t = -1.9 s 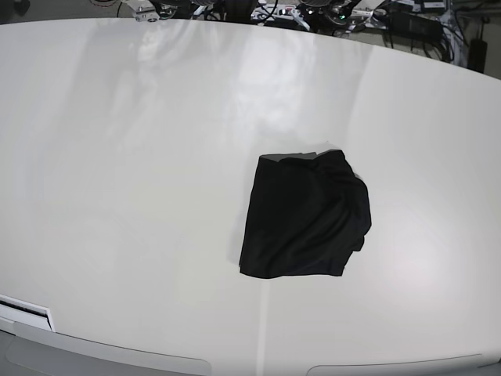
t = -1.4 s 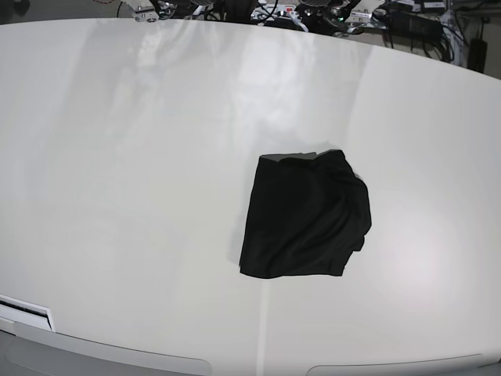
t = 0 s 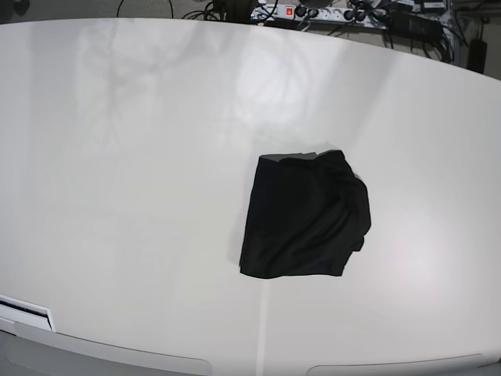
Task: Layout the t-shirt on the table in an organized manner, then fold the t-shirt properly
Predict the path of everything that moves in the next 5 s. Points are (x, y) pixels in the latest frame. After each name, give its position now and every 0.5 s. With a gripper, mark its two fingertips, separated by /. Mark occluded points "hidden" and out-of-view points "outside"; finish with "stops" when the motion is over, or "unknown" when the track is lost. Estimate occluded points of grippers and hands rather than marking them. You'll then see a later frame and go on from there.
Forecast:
black t-shirt: (304, 215) (304, 215) (304, 215) (289, 220) (304, 235) (347, 215) (321, 194) (292, 237) (333, 286) (317, 239) (334, 251)
robot's left gripper: outside (389, 96)/(388, 95) (401, 179)/(400, 179) (373, 216)/(351, 212) (362, 242)/(361, 242) (375, 264)/(375, 263) (328, 247)/(328, 246) (334, 338)/(334, 337) outside (347, 295)/(346, 294) (383, 352)/(382, 351)
robot's right gripper: outside (140, 30)/(138, 31) (139, 75)/(138, 76) (143, 69)/(134, 75) (136, 73)/(127, 79) (137, 75)/(127, 80) (137, 75)/(127, 80) (137, 75)/(127, 81) (131, 81)/(122, 86) (131, 87)/(121, 92) (140, 86)/(124, 94)

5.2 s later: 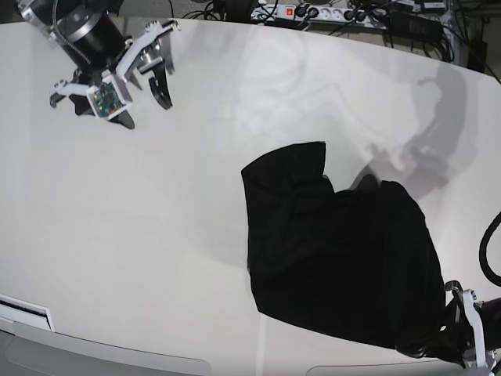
black t-shirt: (341, 255) (329, 244) (329, 243) (330, 243) (327, 247) (313, 248) (293, 238) (273, 229) (268, 206) (254, 187) (243, 177)
robot's left gripper: (410, 350)/(409, 349) (416, 320)/(415, 320) (417, 317)/(416, 317) (417, 315)/(417, 315) (426, 316)/(426, 315) (450, 349)/(449, 348) (449, 345)/(449, 344) (427, 276)/(427, 275) (391, 166)/(391, 165) (287, 112)/(287, 111) (290, 181)/(281, 148)
robot's right gripper: (170, 106)/(136, 124) (240, 139)/(214, 158) (276, 163)/(253, 177) (263, 171)/(245, 180) (211, 211)/(208, 212) (119, 284)/(116, 286) (55, 304)/(52, 305) (76, 284)/(73, 286) (85, 254)/(83, 256) (99, 273)/(88, 280) (133, 270)/(108, 289)

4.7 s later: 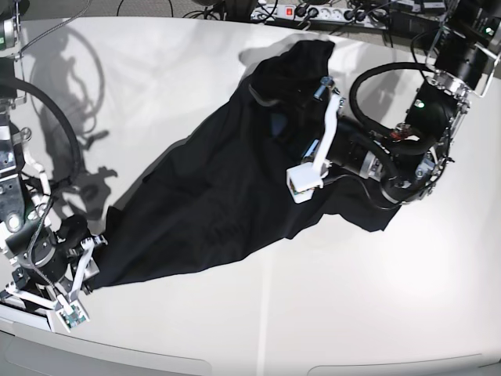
black t-shirt: (243, 179) (244, 175) (244, 174) (243, 174) (241, 174) (180, 157) (150, 149) (150, 149) (161, 149) (193, 138) (193, 138)
robot's left gripper: (269, 126)/(264, 95) (333, 241)/(318, 212) (379, 256)/(356, 233) (379, 256)/(356, 234) (379, 256)/(356, 233) (379, 254)/(357, 231) (374, 250)/(351, 227) (375, 249)/(352, 226) (375, 249)/(352, 227) (374, 250)/(352, 227) (358, 207)/(334, 197)
robot's right gripper: (90, 291)/(63, 306) (161, 245)/(140, 269) (259, 147)/(242, 173) (281, 90)/(262, 113) (244, 107)/(242, 108) (81, 147)/(80, 148) (44, 188)/(18, 197) (124, 251)/(123, 251) (172, 226)/(171, 226) (267, 196)/(266, 196) (264, 247)/(252, 259)

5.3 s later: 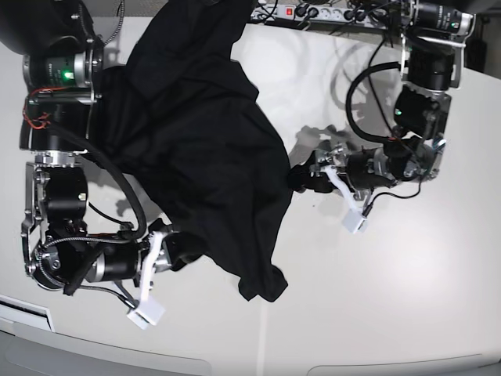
black t-shirt: (193, 138) (190, 139) (223, 154) (225, 156) (225, 157) (229, 160) (238, 168) (247, 175) (231, 185) (193, 233) (169, 279)
robot's left gripper: (326, 189)/(300, 186) (278, 199)/(264, 194) (305, 251)/(303, 250) (324, 247)/(322, 247) (327, 243)/(325, 243) (327, 244)/(324, 243) (325, 243)/(323, 243) (368, 261)/(366, 261) (375, 238)/(374, 237) (353, 347)/(351, 346) outside
robot's right gripper: (204, 250)/(192, 260) (162, 208)/(150, 222) (168, 125)/(155, 140) (180, 90)/(161, 107) (205, 69)/(179, 81) (224, 70)/(200, 78) (234, 85)/(232, 87) (176, 127)/(174, 128) (122, 159)/(120, 161) (62, 257)/(60, 259) outside

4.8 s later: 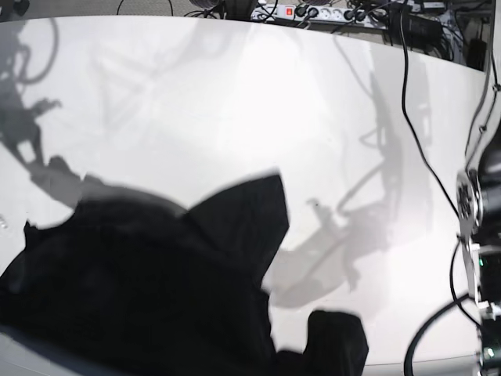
black t-shirt: (160, 290) (182, 264) (194, 205) (194, 205) (193, 207) stops
robot's left gripper: outside (301, 328)/(300, 326) (318, 199)/(309, 189) (370, 280)/(347, 276) (387, 215)/(365, 215) (349, 186)/(326, 182) (330, 197)/(303, 189) (323, 222)/(322, 222) (327, 206)/(320, 201) (322, 198)/(301, 180) (324, 225)/(324, 225)
robot's right gripper: (14, 318)/(12, 320) (44, 249)/(43, 251) (75, 156)/(74, 157) (69, 159)/(68, 160) (62, 178)/(60, 179) (61, 183)/(60, 184) stops

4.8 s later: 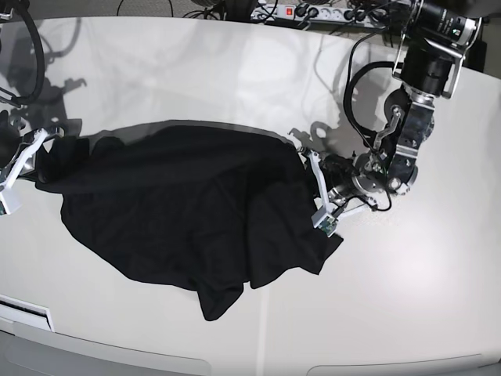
black t-shirt: (194, 208) (188, 210) (181, 212) (179, 213) (179, 213) (180, 217) (189, 225) (200, 229) stops
robot's left gripper: (322, 197)/(322, 196) (341, 254)/(341, 253) (336, 213)/(315, 192) (319, 201)/(298, 182) (301, 201)/(299, 200) (314, 243)/(312, 241) (385, 283)/(383, 281) (403, 284)/(401, 282) (437, 278)/(409, 272) (354, 190)/(335, 176) (314, 184)/(300, 162)
robot's right gripper: (61, 184)/(60, 185) (50, 184)/(48, 185) (37, 196)/(36, 196) (42, 197)/(40, 198) (43, 197)/(41, 197) (43, 196)/(41, 197) (37, 195)/(35, 195) (35, 195)/(33, 196) (36, 194)/(34, 195) (44, 197)/(42, 197) (46, 197)/(44, 198)

